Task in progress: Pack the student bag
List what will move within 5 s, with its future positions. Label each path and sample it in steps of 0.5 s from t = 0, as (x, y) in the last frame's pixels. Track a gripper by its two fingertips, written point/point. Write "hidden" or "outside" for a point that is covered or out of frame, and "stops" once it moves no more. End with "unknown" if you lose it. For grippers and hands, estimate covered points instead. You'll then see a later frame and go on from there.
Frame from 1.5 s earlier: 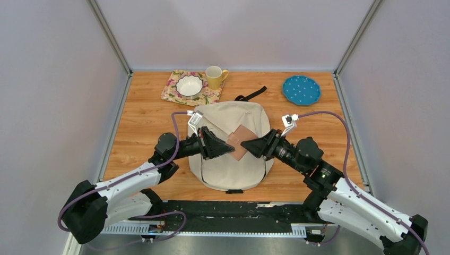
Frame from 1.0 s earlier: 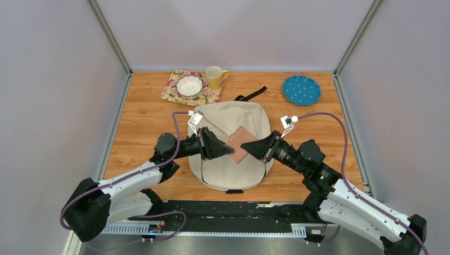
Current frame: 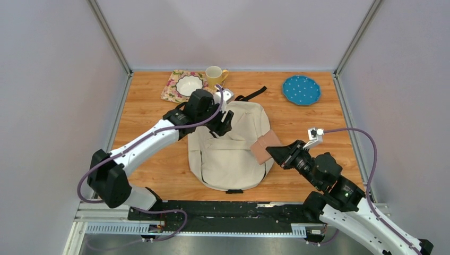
brown leather wallet: (266, 147) (269, 148) (271, 149) (270, 150) (270, 151) (270, 151) (269, 151) (269, 151) (269, 151) (268, 152) (260, 153)
robot's left gripper: (221, 120)/(231, 129) (222, 130)/(230, 141) (222, 124)/(230, 137) (224, 131)/(230, 143) (225, 137)/(230, 150) (227, 140)/(230, 147) (227, 136)/(227, 136) (225, 134)/(230, 143) (229, 130)/(236, 142) (231, 130)/(235, 136) (231, 131)/(231, 131)

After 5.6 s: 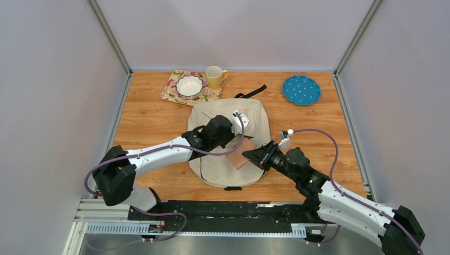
brown leather wallet: (241, 153) (238, 148) (237, 150) (241, 150) (241, 149) (239, 147) (234, 145) (233, 136) (229, 132) (226, 131) hidden
robot's left gripper: (229, 133)/(229, 133) (228, 133)/(228, 133) (228, 132)/(228, 132) (231, 132)/(231, 132) (228, 133)/(228, 133) (226, 132)/(226, 132) (227, 133)/(227, 133) (229, 136)/(229, 136) (224, 133)/(224, 133) (220, 133)/(220, 133) (219, 131)/(219, 131)
robot's right gripper: (243, 153)/(244, 154) (238, 148)/(239, 149) (238, 149)/(239, 150) (244, 149)/(245, 150) (244, 149)/(244, 149) (240, 146)/(241, 147) (233, 140)/(233, 141) (240, 133)/(241, 134) (223, 128)/(223, 129) (225, 132)/(226, 132) (215, 123)/(217, 125)

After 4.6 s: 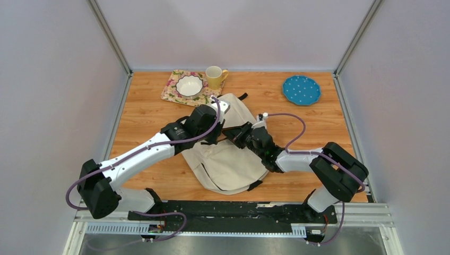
robot's left gripper: (220, 133)/(220, 133) (219, 131)/(219, 131) (217, 132)/(217, 132) (218, 132)/(218, 132) (216, 132)/(216, 132) (217, 136)/(219, 137) (200, 144)/(211, 150) (182, 157)/(198, 160) (188, 153)/(203, 153) (199, 146)/(213, 151) (210, 145)/(222, 153)
robot's right gripper: (224, 131)/(224, 131) (215, 124)/(218, 127) (221, 127)/(224, 130) (216, 122)/(216, 122) (215, 122)/(221, 130) (237, 124)/(247, 131) (238, 126)/(248, 132) (237, 121)/(248, 127) (237, 117)/(247, 122) (242, 125)/(246, 126) (233, 129)/(236, 130)

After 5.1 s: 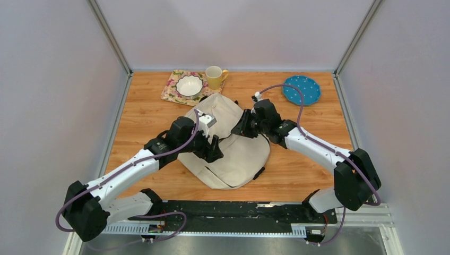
robot's left gripper: (211, 146)/(223, 155) (215, 144)/(225, 153) (215, 147)/(224, 155) (217, 150)/(219, 153) (218, 154)/(218, 154) (219, 156)/(219, 156) (201, 142)/(206, 145) (185, 156)/(198, 157) (186, 162)/(199, 161) (191, 166)/(202, 162) (197, 160)/(206, 155)
robot's right gripper: (232, 130)/(235, 131) (231, 133)/(234, 134) (231, 133)/(234, 135) (226, 134)/(229, 135) (220, 137)/(220, 137) (227, 137)/(227, 137) (218, 132)/(218, 132) (224, 139)/(224, 139) (218, 132)/(219, 132) (218, 144)/(218, 144) (218, 144)/(218, 144)

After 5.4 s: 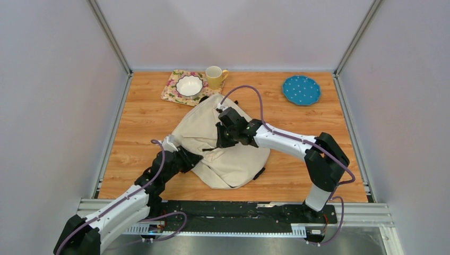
cream canvas backpack: (222, 141) (222, 141) (223, 145) (224, 147) (224, 147) (224, 147) (224, 147) (223, 149) stops
robot's left gripper: (199, 157)/(201, 156) (198, 150)/(198, 150) (197, 148)/(197, 148) (197, 153)/(197, 153) (197, 153)/(197, 153) (197, 154)/(197, 154) (197, 154)/(197, 154) (196, 159)/(196, 159) stops
robot's right gripper: (218, 145)/(218, 145) (218, 146)/(219, 146) (216, 148)/(220, 147) (206, 142)/(211, 140) (201, 147)/(206, 143) (203, 148)/(208, 145) (208, 146)/(208, 146) (216, 146)/(216, 146) (227, 142)/(227, 142) (239, 139)/(239, 139) (244, 136)/(244, 136)

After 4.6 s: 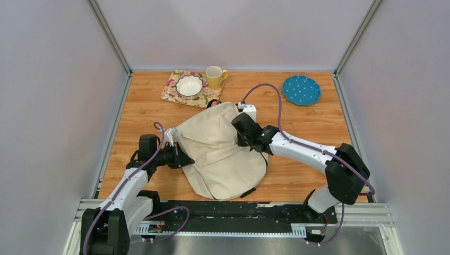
cream canvas backpack: (223, 151) (223, 151) (223, 151) (225, 149) (233, 147) stops
robot's left gripper: (193, 161)/(193, 161) (193, 161)/(193, 161) (194, 161)/(194, 161) (197, 156)/(197, 156) (209, 142)/(213, 142) (188, 147)/(198, 148) (182, 165)/(193, 165) (164, 160)/(178, 158) (154, 129)/(169, 127) stops
robot's right gripper: (242, 137)/(242, 137) (248, 136)/(248, 136) (250, 138)/(253, 138) (254, 148)/(269, 151) (260, 162)/(269, 166) (263, 154)/(276, 159) (256, 168)/(268, 171) (277, 138)/(297, 143) (289, 126)/(311, 132) (290, 117)/(314, 120) (284, 113)/(304, 116)

